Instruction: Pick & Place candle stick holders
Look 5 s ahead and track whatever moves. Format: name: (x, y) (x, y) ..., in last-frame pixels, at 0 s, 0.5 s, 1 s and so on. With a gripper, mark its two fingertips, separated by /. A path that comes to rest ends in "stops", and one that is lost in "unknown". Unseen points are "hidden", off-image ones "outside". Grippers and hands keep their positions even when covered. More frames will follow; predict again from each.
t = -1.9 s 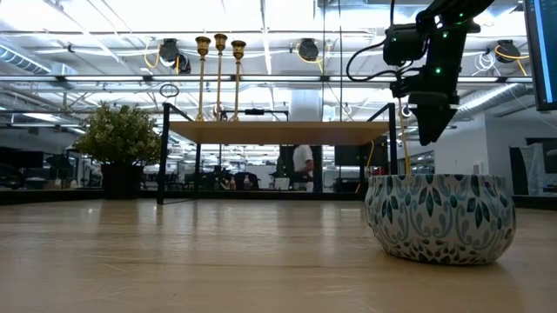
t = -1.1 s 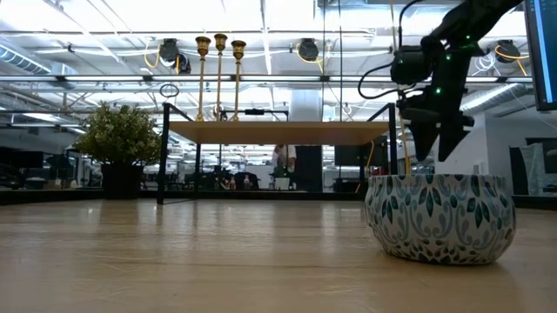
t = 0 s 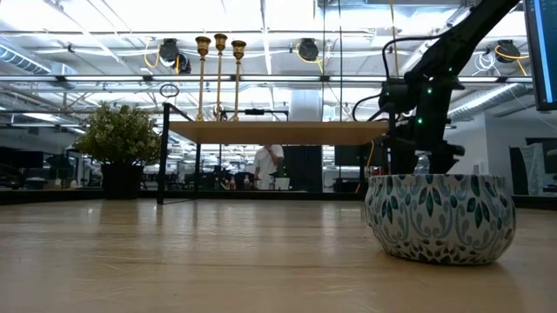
orange patterned candle holder: hidden hidden hidden hidden hidden hidden hidden (433, 141) (430, 126) (412, 98) (375, 77)
robot's left gripper: outside outside outside outside outside outside outside outside outside outside (155, 27)/(152, 19)
robot's right gripper: (403, 191)/(431, 191) (402, 191)/(428, 190) (409, 203)/(437, 203) (400, 201)/(429, 202) (402, 201)/(428, 202) (410, 202)/(431, 202) (412, 179)/(435, 182) (412, 141)/(435, 148) (410, 121)/(432, 131) (399, 97)/(419, 109) (357, 69)/(374, 81)

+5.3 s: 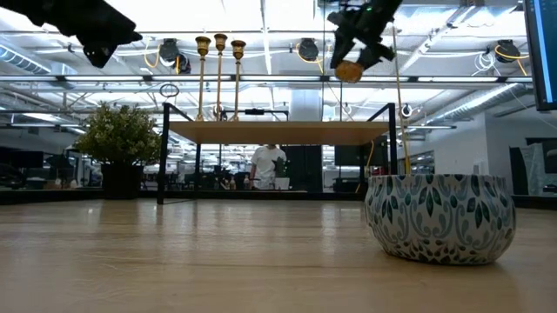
orange patterned candle holder: (349, 72) (321, 101) (317, 120) (314, 121) (312, 121) (309, 122) stops
robot's left gripper: (141, 39)/(137, 31) (137, 48)/(133, 40) stops
robot's right gripper: (333, 71)/(349, 80) (306, 100)/(321, 107) (301, 123)/(316, 127) (295, 124)/(310, 129) (294, 125)/(309, 130) (292, 124)/(307, 129) (289, 122)/(307, 129) (313, 77)/(330, 89) (395, 14)/(419, 39) outside outside

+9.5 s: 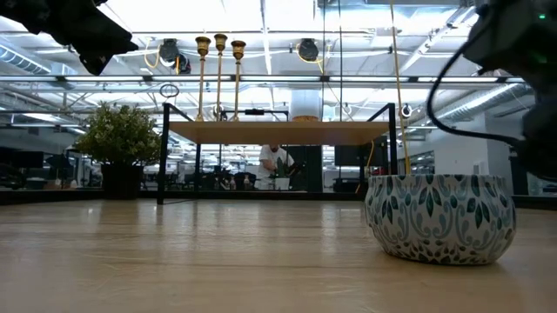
dark red patterned candle holder: hidden hidden (514, 183) (462, 135) (409, 88) (369, 77) (353, 96) (346, 113) (344, 118) (346, 123) (345, 123)
robot's left gripper: (137, 50)/(133, 42) (137, 49)/(133, 42) (138, 48)/(133, 40) (138, 47)/(134, 39) (138, 47)/(134, 39) (139, 43)/(135, 35) (139, 43)/(135, 35) (139, 43)/(135, 34) (140, 40)/(137, 31) (139, 37)/(135, 28) (138, 36)/(133, 27)
robot's right gripper: outside (542, 215)/outside (486, 194)/(525, 210) (462, 161)/(492, 174) (391, 71)/(415, 93) (352, 71)/(369, 86) (344, 100)/(355, 104) (342, 122)/(346, 121) (338, 123)/(342, 122) (341, 132)/(343, 130) (339, 132)/(341, 130)

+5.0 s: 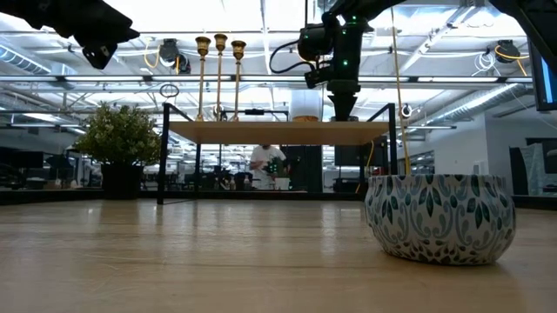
robot's left gripper: (138, 36)/(133, 27) (127, 28)/(120, 19) (118, 40)/(109, 32) (121, 51)/(113, 42) (118, 47)/(109, 38) (118, 41)/(109, 32) (118, 41)/(109, 31) (118, 41)/(109, 31) (118, 41)/(109, 31) (118, 36)/(109, 26) (118, 32)/(109, 22)
robot's right gripper: (339, 132)/(341, 130) (337, 131)/(338, 130) (337, 131)/(338, 129) (340, 130)/(334, 125) (340, 125)/(335, 116) (322, 94)/(328, 85) (333, 95)/(340, 86) (330, 93)/(337, 83) (338, 114)/(342, 106) (341, 117)/(344, 114) (342, 125)/(345, 124)

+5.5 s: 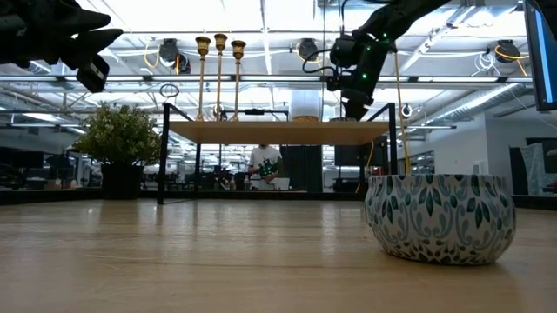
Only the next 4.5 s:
robot's left gripper: (118, 32)/(109, 21) (118, 32)/(109, 22) (118, 34)/(109, 23) (118, 37)/(109, 27) (105, 29)/(93, 18) (95, 30)/(82, 19) (93, 30)/(79, 18) (93, 33)/(79, 21) (93, 34)/(80, 21) (92, 39)/(79, 26)
robot's right gripper: (345, 135)/(347, 134) (342, 134)/(344, 134) (342, 132)/(344, 131) (352, 70)/(354, 71) outside outside outside/(403, 13) (491, 16)/(369, 95) (483, 77)/(348, 125) (520, 170)/(354, 195)

